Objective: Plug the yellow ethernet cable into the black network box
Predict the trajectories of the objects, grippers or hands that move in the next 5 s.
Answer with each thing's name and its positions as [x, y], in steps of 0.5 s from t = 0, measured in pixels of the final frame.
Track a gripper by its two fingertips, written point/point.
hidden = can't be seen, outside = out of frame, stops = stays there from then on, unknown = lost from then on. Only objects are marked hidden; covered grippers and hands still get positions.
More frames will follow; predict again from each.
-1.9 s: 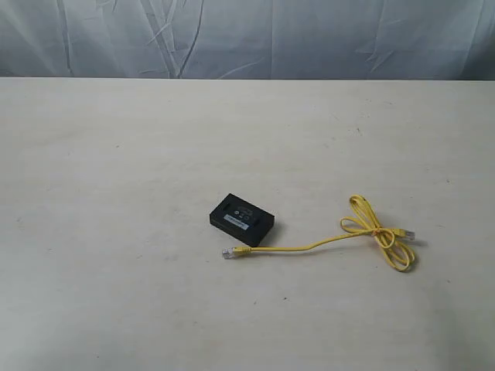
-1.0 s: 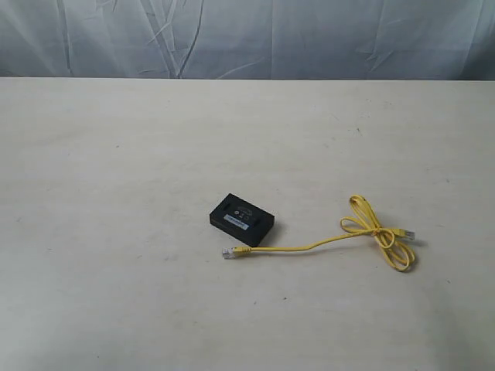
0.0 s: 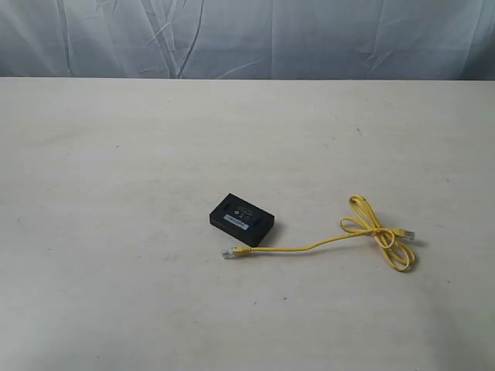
robot's right gripper: outside outside outside outside outside outside outside [395, 177]/[395, 177] [313, 212]/[313, 212] [281, 245]/[281, 245] [272, 250]/[272, 250]

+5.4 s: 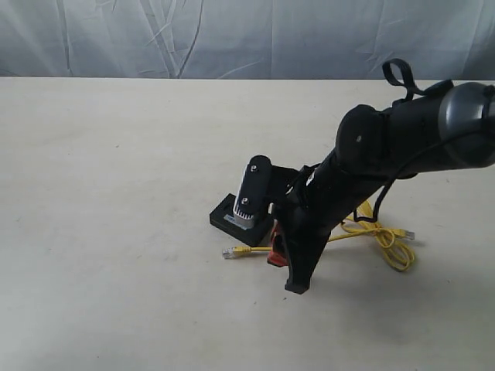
robot's right gripper: [272, 265]/[275, 241] [276, 266]/[276, 259] [268, 232]/[268, 232] [265, 200]/[265, 200] [271, 222]/[271, 222] [264, 232]/[264, 232] [253, 233]/[253, 233] [253, 216]/[253, 216] [290, 237]/[290, 237] [313, 251]/[313, 251] [278, 265]/[284, 244]

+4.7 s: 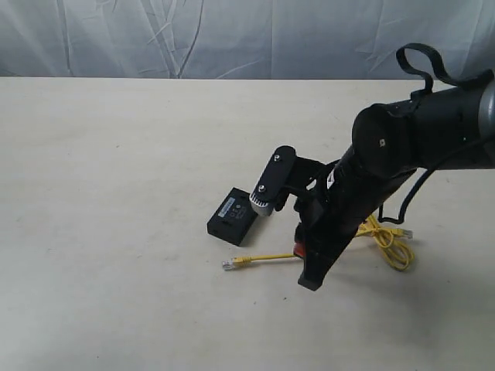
yellow ethernet cable: [353, 239] [353, 239] [353, 240] [353, 241] [353, 240] [353, 240] [360, 248] [422, 265] [411, 300] [410, 304] [404, 308]
robot's right gripper: [300, 257]/[305, 242] [274, 266]/[281, 245] [279, 267]/[280, 263] [277, 248]/[277, 248] [273, 255]/[276, 239] [258, 276]/[260, 250] [260, 260]/[261, 258] [338, 196]/[340, 195] [314, 246]/[316, 245] [314, 250]/[315, 249] [303, 248]/[319, 246]

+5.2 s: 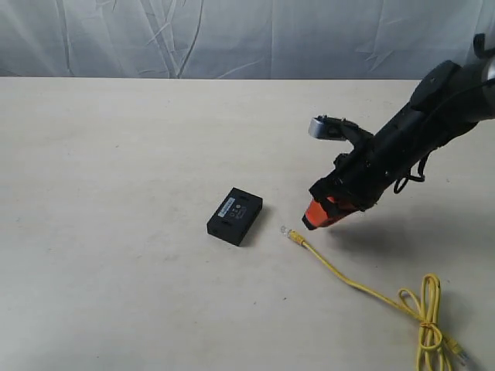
robot's right gripper: [304, 228]/[321, 224] [294, 249]/[309, 227] [275, 254]/[289, 231] [284, 259]/[297, 236] [283, 242]/[299, 221] [302, 257]/[318, 237] [296, 249]/[308, 226] [296, 245]/[307, 222] [306, 234]/[307, 233] [297, 217]/[297, 217] [313, 244]/[327, 222]

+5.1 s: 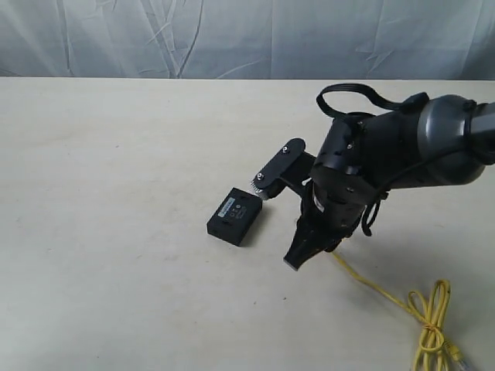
yellow ethernet cable: [406, 313] [389, 289] [363, 282] [353, 292] [350, 298] stops
robot's right gripper: [316, 242]/[331, 221] [302, 229]/[304, 227] [276, 214]/[277, 214] [260, 234]/[261, 234] [257, 239]/[259, 239] [247, 235]/[262, 236] [261, 221]/[279, 209] [233, 238]/[253, 213] [266, 216]/[286, 190] [258, 183]/[274, 159] [307, 128]/[319, 110]

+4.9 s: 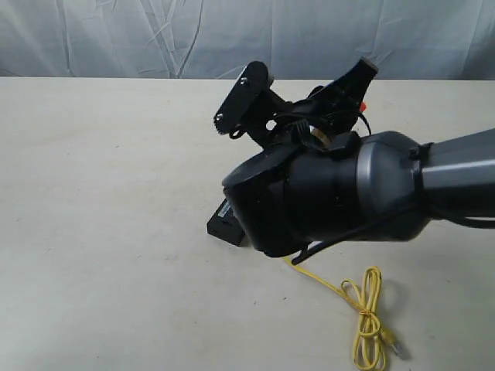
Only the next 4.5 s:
yellow ethernet cable: [348, 300] [348, 300] [348, 300] [348, 300] [348, 300] [350, 297] [349, 292] [381, 295] [405, 297] [400, 294]
robot's right gripper: [321, 120]/[336, 101] [101, 231]/[101, 230] [238, 203]/[238, 203] [246, 229]/[251, 216] [249, 250]/[262, 215] [249, 238]/[258, 211] [244, 224]/[248, 215] [286, 237]/[290, 228] [296, 235]/[299, 228] [297, 225]/[300, 218]

